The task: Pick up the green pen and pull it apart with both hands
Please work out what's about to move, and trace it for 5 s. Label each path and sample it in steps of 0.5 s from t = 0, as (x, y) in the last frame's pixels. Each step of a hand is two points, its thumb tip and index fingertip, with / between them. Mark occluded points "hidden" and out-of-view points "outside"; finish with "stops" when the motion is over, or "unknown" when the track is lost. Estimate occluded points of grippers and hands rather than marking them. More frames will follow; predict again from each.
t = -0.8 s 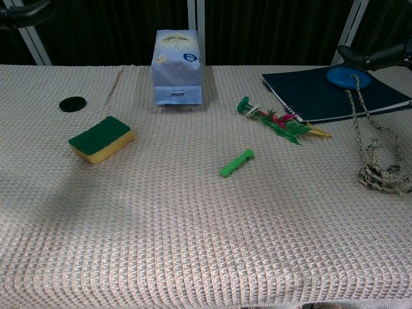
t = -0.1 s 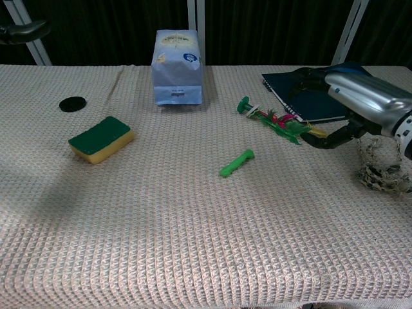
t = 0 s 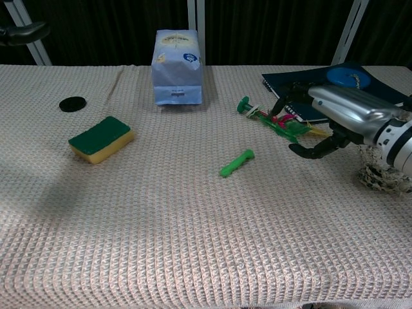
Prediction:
green pen-shaped putty stick: (237, 163) (237, 163) (237, 163) (237, 163) (237, 163) (239, 163) (241, 146) (239, 86) (227, 27) (213, 33) (201, 38)
left five-fingered robot hand: (48, 27)/(13, 0) (48, 35)/(13, 4) (46, 38)/(11, 7) (46, 42)/(11, 9) (46, 46)/(12, 8) (46, 49)/(16, 0) (45, 49)/(24, 3) (72, 52)/(73, 24) (130, 63)/(148, 53) (157, 65)/(178, 56) (177, 70)/(189, 64)
right five-fingered robot hand: (290, 146)/(269, 117) (261, 158)/(246, 135) (249, 160)/(238, 145) (248, 160)/(240, 150) (248, 161)/(242, 154) (249, 161)/(245, 155) (249, 141)/(248, 136) (248, 79)/(247, 72) (236, 18)/(237, 9) (221, 23)/(219, 15) (206, 28)/(204, 20)

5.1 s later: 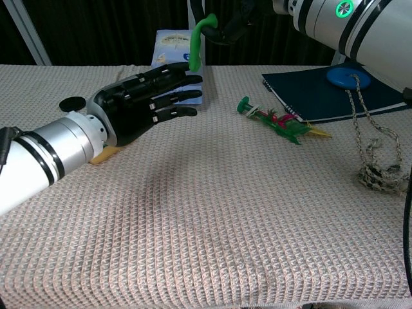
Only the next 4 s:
green pen-shaped putty stick: (198, 39) (189, 46) (188, 48) (189, 50) (190, 53) (189, 54) (187, 63) (185, 70) (179, 55)
left five-fingered robot hand: (181, 71)/(191, 66) (181, 73)/(187, 79) (177, 71)/(183, 77) (176, 72)/(183, 78) (173, 73)/(181, 78) (165, 69)/(174, 75) (151, 64)/(161, 73) (146, 63)/(155, 73) (100, 42)/(112, 52)
right five-fingered robot hand: (203, 29)/(201, 21) (193, 36)/(191, 28) (194, 39)/(192, 32) (197, 41)/(195, 34) (199, 44)/(197, 37) (204, 48)/(201, 41) (209, 62)/(208, 55) (217, 72)/(216, 65) (249, 62)/(250, 54)

